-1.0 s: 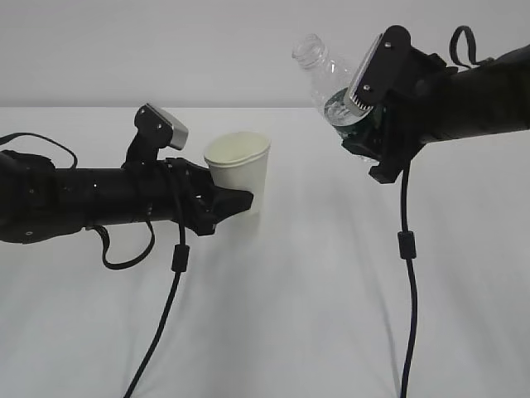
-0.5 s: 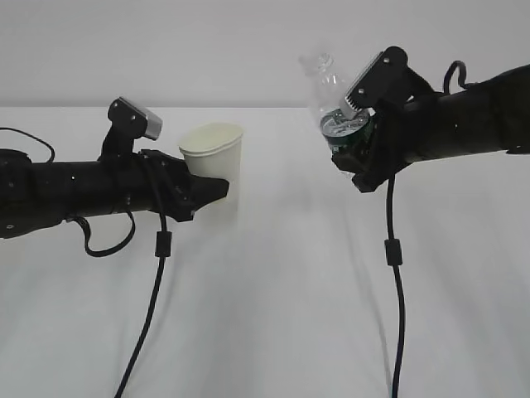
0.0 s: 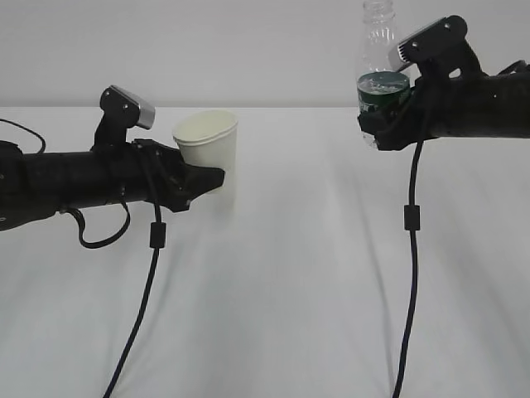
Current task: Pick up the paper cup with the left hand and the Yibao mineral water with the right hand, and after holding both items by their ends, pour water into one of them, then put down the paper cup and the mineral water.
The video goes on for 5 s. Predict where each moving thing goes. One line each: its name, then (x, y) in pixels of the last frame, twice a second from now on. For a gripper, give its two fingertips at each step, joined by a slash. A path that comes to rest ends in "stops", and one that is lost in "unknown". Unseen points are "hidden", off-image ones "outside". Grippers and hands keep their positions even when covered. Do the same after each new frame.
white paper cup: (208, 151) (179, 137) (135, 139) (128, 151) (121, 162) (115, 174) stops
clear water bottle with green label: (382, 78) (417, 86) (417, 114) (417, 131) (418, 147) (419, 163) (420, 165) (416, 165) stops
robot's left gripper: (204, 164)/(221, 175) (178, 152)/(196, 160) (134, 154)/(156, 159) (121, 169)/(144, 173) (114, 178)/(137, 181) (110, 188)/(134, 190) (108, 189)/(136, 192) (104, 187)/(136, 191) (92, 184)/(126, 189) (67, 180)/(105, 186) (15, 115)/(60, 124)
robot's right gripper: (365, 122)/(390, 105) (387, 123)/(416, 114) (387, 146)/(416, 139) (391, 156)/(420, 150) (394, 176)/(422, 170) (395, 192)/(423, 186) (392, 193)/(426, 187) (386, 200)/(422, 194) (392, 184)/(430, 177) (410, 191)/(452, 182) (453, 150)/(504, 135)

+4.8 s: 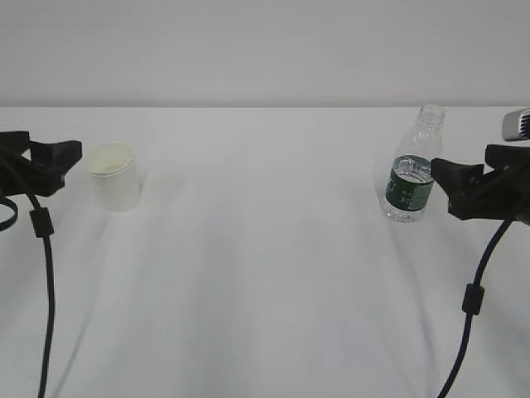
robot's left gripper: (35, 138)/(77, 145) outside/(10, 84) outside outside outside stops
robot's right gripper: (436, 168)/(484, 155) (504, 126)/outside outside outside outside outside stops

